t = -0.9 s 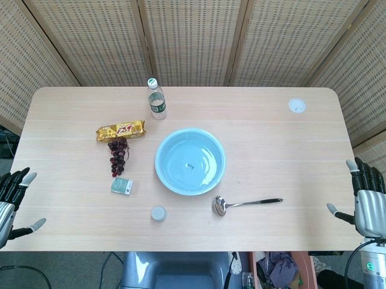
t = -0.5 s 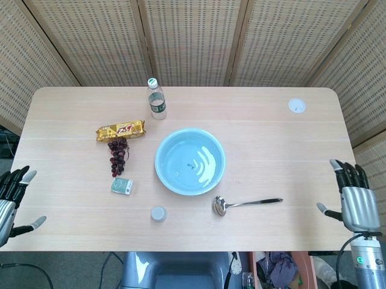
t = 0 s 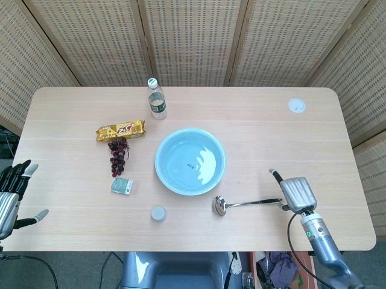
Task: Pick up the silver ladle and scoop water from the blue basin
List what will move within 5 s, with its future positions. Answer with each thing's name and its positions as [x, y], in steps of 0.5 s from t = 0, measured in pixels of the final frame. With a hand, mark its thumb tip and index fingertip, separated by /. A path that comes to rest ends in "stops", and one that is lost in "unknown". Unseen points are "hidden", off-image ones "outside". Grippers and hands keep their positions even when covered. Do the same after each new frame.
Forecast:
silver ladle with black handle: [245, 205] [245, 205] [245, 205] [245, 205] [245, 205] [245, 206] [246, 207] [248, 208] [248, 208] [246, 199] [233, 182]
left robot hand: [48, 211]/[37, 165] [48, 207]/[39, 161] [51, 207]/[42, 161] [52, 208]/[44, 163] [52, 208]/[44, 163] [52, 208]/[44, 163] [52, 208]/[44, 163] [54, 208]/[46, 163] stops
right robot hand: [280, 205]/[270, 170] [273, 207]/[265, 187] [267, 207]/[261, 193] [267, 208]/[263, 194] [267, 207]/[264, 196] [267, 207]/[264, 197] [268, 207]/[265, 198] [271, 206]/[270, 198] [274, 206]/[272, 199] [273, 196]/[272, 189] [262, 178]/[260, 171]

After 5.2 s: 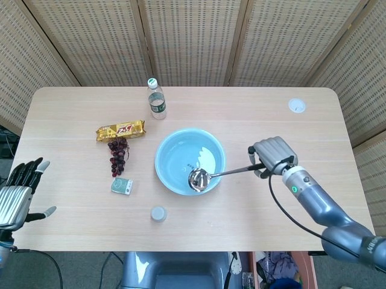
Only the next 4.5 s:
silver ladle with black handle: [226, 175] [210, 152] [210, 142] [208, 143] [208, 149] [212, 160] [211, 169] [210, 161] [210, 156] [214, 154]
right robot hand: [256, 171]/[253, 163] [233, 149]/[232, 142] [228, 140]/[224, 134] [223, 139]/[217, 135] [224, 144]/[218, 140] [228, 154]/[222, 151] [230, 161]/[225, 157] [225, 159]/[222, 153] [227, 156]/[224, 149] [231, 156]/[230, 148]

